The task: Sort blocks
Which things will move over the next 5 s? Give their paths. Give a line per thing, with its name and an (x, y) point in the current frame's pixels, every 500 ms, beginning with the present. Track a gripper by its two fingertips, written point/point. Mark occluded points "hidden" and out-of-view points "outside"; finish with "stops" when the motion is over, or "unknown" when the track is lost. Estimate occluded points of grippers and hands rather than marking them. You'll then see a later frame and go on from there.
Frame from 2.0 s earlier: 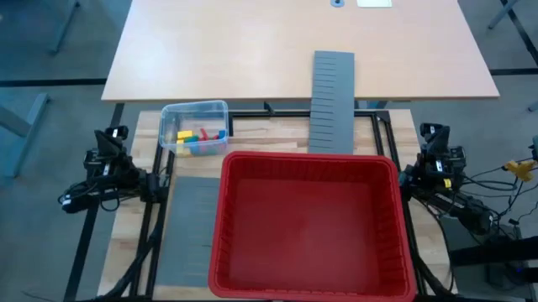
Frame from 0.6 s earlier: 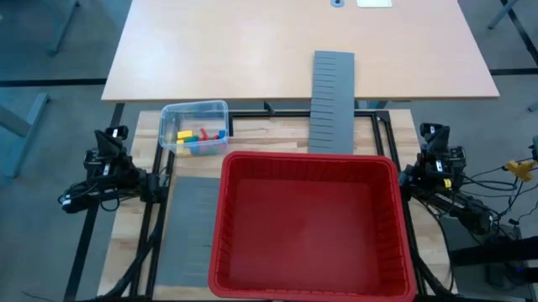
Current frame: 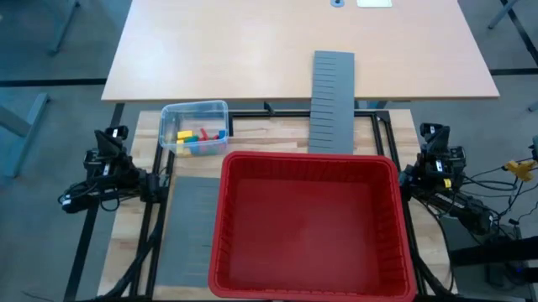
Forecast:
robot's left gripper: (98, 131)/(98, 131) (98, 131)/(98, 131) (98, 131)/(98, 131) (103, 131)/(103, 131) (117, 129)/(117, 129) (124, 129)/(124, 129) (135, 129)/(135, 129) stops
robot's right gripper: (447, 127)/(447, 127) (447, 127)/(447, 127) (446, 127)/(446, 127) (424, 120)/(424, 120) (387, 94)/(387, 94) (373, 88)/(373, 88) (365, 89)/(365, 89) (363, 86)/(363, 86) (360, 95)/(360, 95) (357, 102)/(362, 104) (347, 112)/(355, 115)

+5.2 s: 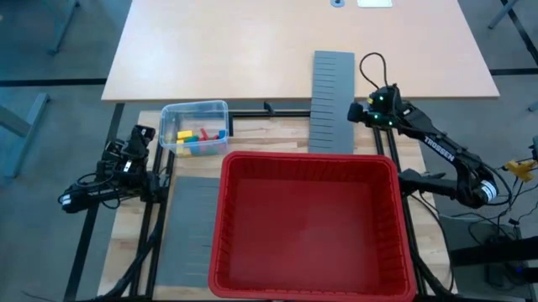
robot's left gripper: (136, 129)/(136, 129) (139, 129)/(139, 130) (142, 129)/(142, 130) (142, 129)/(142, 130) (145, 129)/(145, 129) (147, 129)/(147, 129) (148, 129)/(148, 129) (150, 129)/(150, 129) (152, 128)/(151, 129) (166, 125)/(165, 126) (171, 123)/(171, 123)
robot's right gripper: (347, 116)/(357, 119) (342, 127)/(355, 129) (336, 123)/(348, 125) (343, 121)/(357, 122) (336, 120)/(347, 122) (331, 122)/(338, 123) (334, 116)/(341, 117) (344, 90)/(350, 93) (338, 79)/(346, 80) (345, 75)/(353, 79) (343, 83)/(352, 84)

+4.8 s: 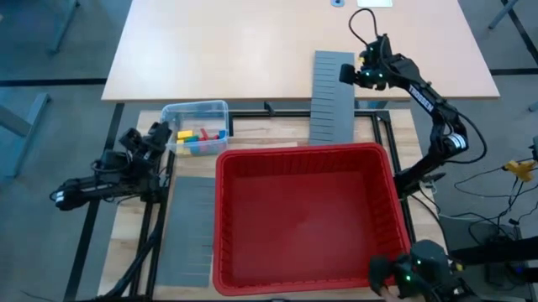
red plastic bin: (311, 221) (311, 221) (311, 221) (311, 221) (311, 221) (311, 221) (308, 222) (307, 225) (304, 227) (302, 222) (294, 219)
robot's left gripper: (168, 123)/(168, 123) (179, 123)/(179, 123) (186, 120)/(185, 121) (183, 118)/(182, 120) (195, 131)/(193, 134) (206, 147)/(204, 150) stops
robot's right gripper: (344, 79)/(353, 81) (344, 84)/(352, 85) (351, 105)/(357, 108) (349, 115)/(357, 118) (346, 116)/(353, 117) (361, 118)/(367, 119) (372, 148)/(377, 148) (387, 166)/(394, 165) (380, 173)/(384, 172) (367, 156)/(369, 157) (349, 145)/(351, 145)

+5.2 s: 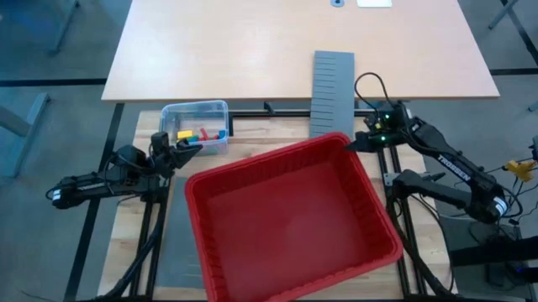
red plastic bin: (289, 219) (293, 216) (293, 216) (293, 216) (291, 216) (283, 215) (267, 216) (251, 217) stops
robot's right gripper: (344, 147)/(346, 147) (350, 139)/(353, 138) (377, 157)/(378, 157) (385, 182)/(385, 182) (376, 184)/(376, 184) (366, 178)/(366, 178) (346, 169)/(346, 169) (323, 164)/(323, 164) (335, 131)/(338, 131) (337, 127)/(346, 128) (338, 128)/(347, 130)

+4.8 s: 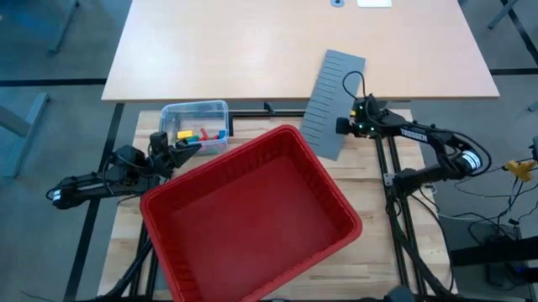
gray slotted divider: (331, 105) (331, 104) (329, 103) (325, 102) (321, 100) (320, 100) (320, 98) (320, 92) (323, 82) (327, 72) (325, 57)
robot's right gripper: (339, 129)/(348, 130) (334, 131)/(343, 133) (327, 127)/(332, 129) (327, 128)/(327, 128) (334, 109)/(334, 109) (329, 117)/(332, 118) (319, 114)/(324, 118) (320, 113)/(320, 113) (330, 93)/(330, 93) (344, 83)/(344, 83) (357, 64)/(357, 64)

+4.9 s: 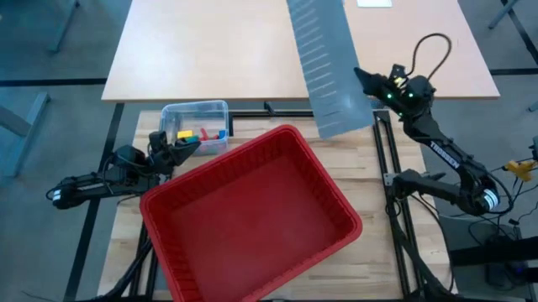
gray slotted divider: (328, 58) (311, 61) (288, 79) (279, 82) (269, 86) (265, 87) (264, 87) stops
robot's left gripper: (201, 143)/(198, 145) (202, 137)/(199, 139) (217, 135)/(215, 137) (240, 136)/(240, 140) (243, 125)/(241, 130) (253, 121)/(251, 125) (245, 123)/(243, 128) (243, 125)/(241, 129) (244, 122)/(242, 125) (245, 120)/(243, 123) (252, 120)/(251, 124)
robot's right gripper: (356, 68)/(356, 68) (347, 70)/(347, 70) (324, 89)/(324, 89) (309, 98)/(309, 98) (310, 97)/(310, 97) (309, 99)/(309, 99) (309, 99)/(309, 99) (309, 99)/(309, 99) (308, 99)/(308, 99) stops

